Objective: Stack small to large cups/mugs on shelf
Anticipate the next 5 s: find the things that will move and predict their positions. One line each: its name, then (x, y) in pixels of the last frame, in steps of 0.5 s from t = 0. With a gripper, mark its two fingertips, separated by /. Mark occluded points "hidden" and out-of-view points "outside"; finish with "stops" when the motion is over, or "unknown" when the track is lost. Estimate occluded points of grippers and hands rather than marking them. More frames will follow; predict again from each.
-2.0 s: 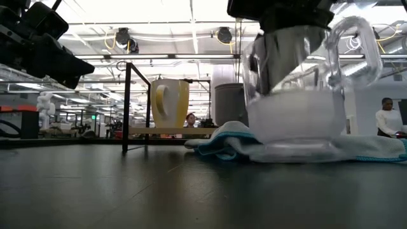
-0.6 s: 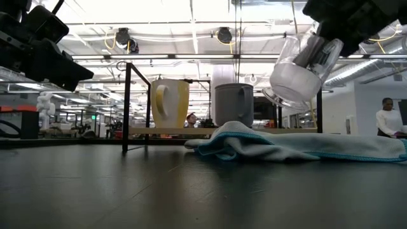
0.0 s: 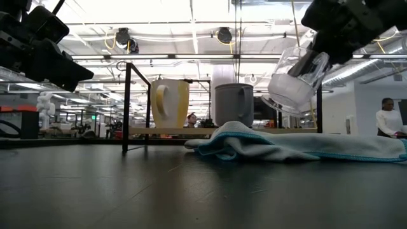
clear glass mug: (295, 81) (291, 62) (283, 65) (280, 86) (278, 95) (277, 102) (276, 106) stops
left gripper: (93, 73)/(91, 77) (93, 75)/(92, 79) (93, 76)/(91, 80) (93, 78)/(91, 82) (92, 80)/(90, 83) stops
right gripper: (289, 74)/(297, 75) (286, 56)/(292, 57) (277, 59)/(281, 58) (273, 79)/(276, 77) (272, 87)/(275, 86) (271, 95)/(275, 94) (270, 98)/(273, 97) (269, 100)/(273, 99) (270, 100)/(274, 99) (270, 100)/(275, 103) (270, 101)/(275, 107)

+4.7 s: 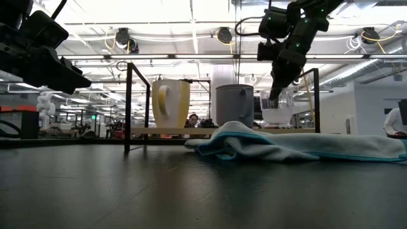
left gripper: (92, 82)/(90, 86) (91, 83)/(89, 87) (91, 83)/(89, 87) (91, 84)/(89, 88) (91, 84)/(89, 88) (91, 82)/(89, 86) (93, 66)/(91, 70) (92, 36)/(90, 40) (89, 37)/(87, 41) (88, 43)/(86, 47) (90, 46)/(88, 50)
right gripper: (270, 100)/(275, 106) (269, 101)/(275, 108) (268, 102)/(275, 109) (268, 104)/(275, 108) (266, 102)/(272, 106) (262, 86)/(266, 88) (275, 50)/(277, 49) (313, 20)/(315, 19) (324, 24)/(325, 23) (325, 27)/(326, 25) (306, 40)/(307, 37)

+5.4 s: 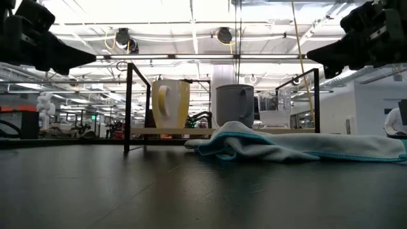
left gripper: (96, 56)/(95, 60) (100, 60)/(98, 64) (97, 67)/(96, 70) stops
right gripper: (307, 57)/(308, 53) (308, 52)/(309, 49) (314, 41)/(315, 38) (316, 38)/(317, 34) (316, 40)/(317, 36) (316, 36)/(317, 32) stops

